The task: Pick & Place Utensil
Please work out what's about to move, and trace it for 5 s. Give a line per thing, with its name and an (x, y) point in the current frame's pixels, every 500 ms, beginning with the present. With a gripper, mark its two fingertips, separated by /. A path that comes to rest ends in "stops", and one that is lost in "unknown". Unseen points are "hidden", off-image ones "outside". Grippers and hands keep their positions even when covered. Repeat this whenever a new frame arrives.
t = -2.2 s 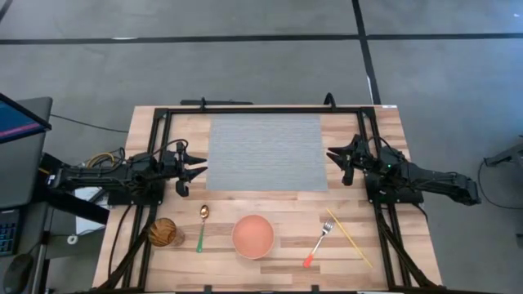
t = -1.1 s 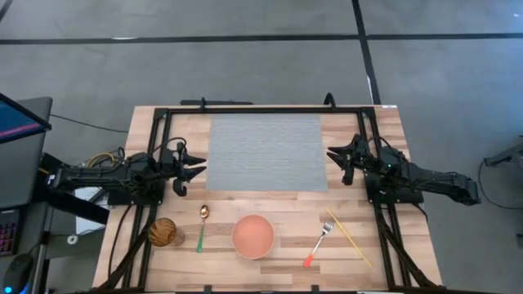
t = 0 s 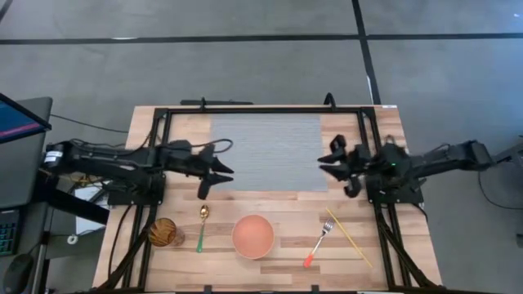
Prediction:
pink bowl: (253, 237) (253, 237) (253, 237) (253, 237) (249, 232) (254, 196) (261, 151) stops
left gripper: (234, 179)/(235, 172) (245, 208)/(246, 202) (250, 216)/(250, 210) (251, 218)/(251, 211) (252, 212)/(252, 209) (253, 178)/(254, 176) (254, 138)/(255, 136) (253, 138)/(254, 136) (253, 138)/(253, 136) (254, 135)/(253, 130) (250, 154)/(249, 148)
right gripper: (317, 160)/(319, 167) (286, 170)/(286, 177) (280, 171)/(280, 177) (279, 171)/(279, 178) (279, 171)/(279, 177) (285, 159)/(284, 166) (291, 145)/(289, 151) (291, 146)/(290, 152) (292, 146)/(290, 153) (290, 146)/(287, 156) (287, 153)/(283, 164)

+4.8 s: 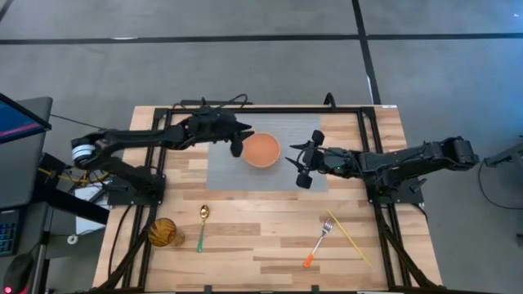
pink bowl: (261, 150) (261, 150) (261, 150) (261, 150) (261, 150) (261, 150) (261, 150) (261, 150) (261, 150) (261, 147) (274, 134)
fork with orange handle: (319, 243) (319, 243) (319, 243) (319, 243) (318, 242) (317, 240) (316, 239) (293, 219) (267, 198) (253, 149) (223, 145)
left gripper: (255, 132)/(253, 127) (244, 180)/(246, 173) (237, 194)/(238, 188) (229, 207)/(229, 200) stops
right gripper: (289, 146)/(284, 158) (284, 160)/(282, 172) (281, 185)/(280, 198) (277, 211)/(279, 224) (287, 220)/(291, 233) (298, 229)/(303, 239) (308, 238)/(316, 246) (288, 219)/(293, 225) (265, 197)/(267, 201) (256, 149)/(256, 153) (252, 151)/(252, 160)

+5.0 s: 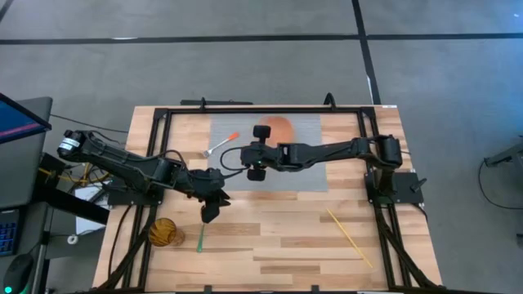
fork with orange handle: (221, 145) (221, 145) (221, 145) (221, 145) (221, 145) (221, 144) (225, 140) (237, 137) (259, 127) (274, 125) (275, 130)
left gripper: (230, 204)/(230, 198) (229, 176)/(231, 169) (225, 152)/(229, 146) (213, 148)/(220, 142) (209, 147)/(215, 142) (209, 153)/(213, 148) (216, 149)/(218, 146) (234, 143)/(235, 140) (257, 131)/(258, 128) (272, 129)/(273, 126) (271, 132)/(271, 129)
right gripper: (252, 152)/(252, 161) (263, 152)/(264, 162) (274, 152)/(277, 162) (279, 149)/(285, 156) (275, 142)/(274, 149) (271, 139)/(269, 143) (264, 140)/(263, 143) (265, 142)/(264, 146) (294, 138)/(292, 144) (301, 140)/(299, 147) (300, 141)/(298, 148)

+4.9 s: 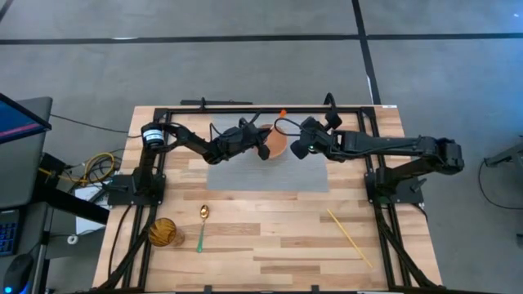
gold spoon with green handle: (202, 228) (202, 228) (202, 228) (202, 228) (202, 228) (202, 228) (205, 228) (207, 227) (213, 221) (230, 195) (248, 166)
left gripper: (270, 131)/(271, 129) (274, 134)/(272, 129) (264, 153)/(261, 147) (231, 190)/(231, 184) (203, 209)/(209, 203) (198, 217)/(207, 212) (199, 223)/(208, 218) (204, 225)/(212, 220) (213, 220)/(216, 217) (231, 194)/(234, 191) (250, 164)/(252, 161)
right gripper: (301, 141)/(298, 148) (300, 141)/(297, 148) (297, 141)/(295, 147) (289, 139)/(287, 146) (280, 137)/(279, 145) (280, 137)/(279, 145) (280, 137)/(279, 145) (280, 137)/(279, 145) (280, 137)/(279, 145) (281, 137)/(280, 145) (286, 137)/(284, 145)

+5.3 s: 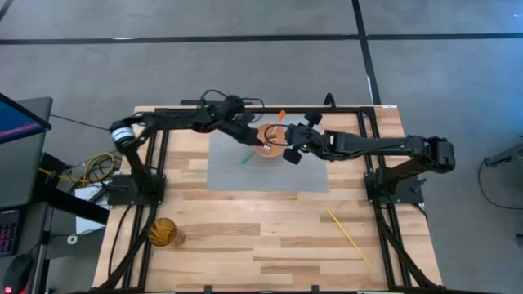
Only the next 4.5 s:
gold spoon with green handle: (259, 148) (256, 146) (254, 148) (254, 147) (246, 149) (239, 155) stops
left gripper: (261, 146)/(263, 144) (257, 144)/(260, 142) (255, 144)/(258, 141) (256, 142)/(259, 138) (249, 143)/(251, 139) (243, 148)/(245, 145) stops
right gripper: (288, 137)/(287, 145) (284, 139)/(283, 147) (283, 140)/(281, 148) (277, 140)/(277, 150) (264, 163)/(269, 171) (251, 177)/(253, 183) (238, 171)/(241, 179) (228, 165)/(231, 174) (228, 166)/(232, 172) (230, 169)/(232, 171)

